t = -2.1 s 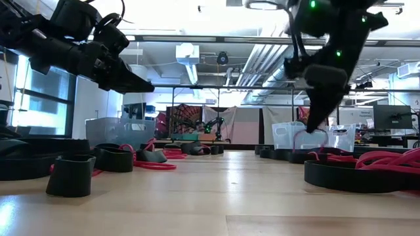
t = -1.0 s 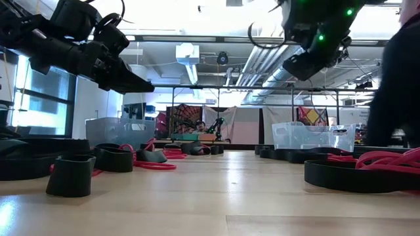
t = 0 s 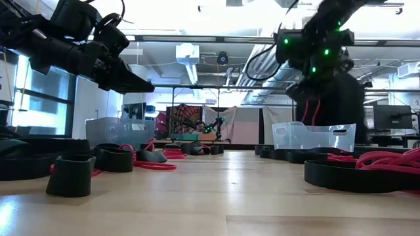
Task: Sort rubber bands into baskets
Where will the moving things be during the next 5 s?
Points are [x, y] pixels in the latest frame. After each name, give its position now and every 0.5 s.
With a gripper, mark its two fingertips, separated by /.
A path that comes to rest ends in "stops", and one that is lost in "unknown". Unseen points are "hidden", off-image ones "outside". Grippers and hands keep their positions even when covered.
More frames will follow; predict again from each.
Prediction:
red rubber band: [308, 118] [295, 125] hidden hidden hidden hidden hidden hidden hidden hidden hidden
robot's right gripper: [314, 99]/[314, 99] [295, 115]/[295, 115] [320, 122]/[320, 122] [318, 126]/[325, 122] [293, 111]/[294, 111] [315, 124]/[316, 124] [325, 147]/[326, 147] [327, 148]/[328, 147] [328, 148]/[329, 147] stops

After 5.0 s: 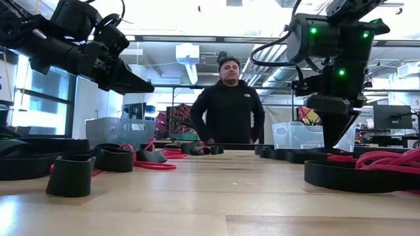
red rubber band: [343, 156] [343, 156] [343, 156] [343, 155] [344, 154] [344, 154] [344, 154] [344, 154] [345, 154] [339, 138] [326, 118]
robot's right gripper: [328, 149]/[332, 146] [334, 150]/[337, 148] [341, 150]/[341, 150] [334, 133]/[334, 133] [321, 116]/[321, 116] [314, 115]/[314, 115] [321, 138]/[327, 136] [335, 156]/[341, 153] [342, 155]/[342, 154] [332, 125]/[332, 125] [316, 92]/[316, 92]

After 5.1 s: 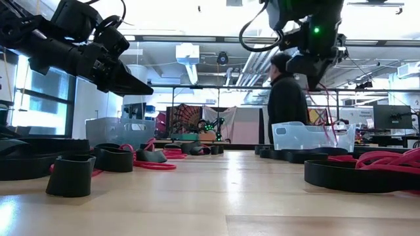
red rubber band: [323, 114] [320, 104] [317, 101] [313, 108] [305, 120] hidden hidden hidden hidden hidden hidden
robot's right gripper: [313, 88]/[313, 88] [314, 66]/[314, 66] [311, 77]/[311, 77] [310, 86]/[310, 86] [300, 103]/[300, 103] [305, 122]/[305, 122] [320, 131]/[322, 130] [291, 106]/[296, 104] [295, 103]/[296, 103] [342, 80]/[339, 90] outside

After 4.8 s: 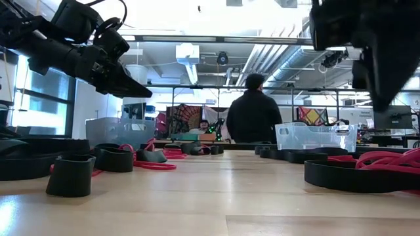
red rubber band: [391, 159] [391, 159] [391, 160] [391, 161] [392, 141] [346, 100] [290, 70] [284, 126] [279, 163] [279, 163] [273, 152]
red rubber band: [390, 162] [390, 162] [390, 162] [390, 163] [390, 145] [337, 101] [275, 68] [268, 127] [264, 167] stops
robot's right gripper: [389, 97]/[384, 110] outside/[418, 144] outside/[418, 140] outside [406, 120]/[406, 120] [342, 52]/[342, 52] [292, 24]/[292, 24] [274, 101]/[274, 101] [283, 106]/[281, 112] [275, 155]/[277, 156] [274, 163]/[274, 163]

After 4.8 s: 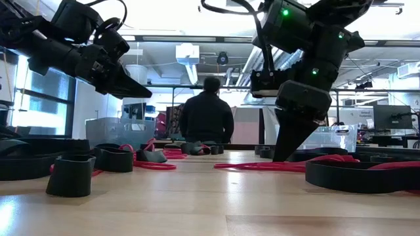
red rubber band: [279, 163] [261, 131] [251, 106] [268, 109] [285, 113] [300, 117] [305, 125] [303, 123] hidden hidden hidden
robot's right gripper: [277, 167]/[277, 167] [256, 125]/[256, 125] [252, 66]/[252, 66] [283, 62]/[283, 62] [297, 71]/[297, 71] [300, 105]/[300, 105] [305, 116]/[306, 115] [296, 100]/[296, 100] [269, 76]/[269, 76] [286, 109]/[285, 115] [280, 157]/[281, 158]

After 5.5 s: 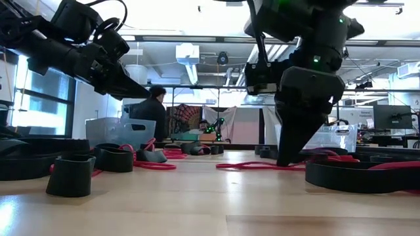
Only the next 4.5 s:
red rubber band: [268, 165] [261, 162] [261, 165] [261, 164] [259, 164] [258, 163] [257, 164] [256, 164] [257, 157] [252, 163]
robot's right gripper: [284, 169]/[284, 169] [261, 104]/[261, 104] [263, 95]/[263, 95] [293, 159]/[287, 157] [288, 171]/[285, 170] [279, 158]/[279, 158] [275, 153]/[274, 152] [278, 172]/[274, 170] [265, 144]/[265, 144] [266, 86]/[266, 86]

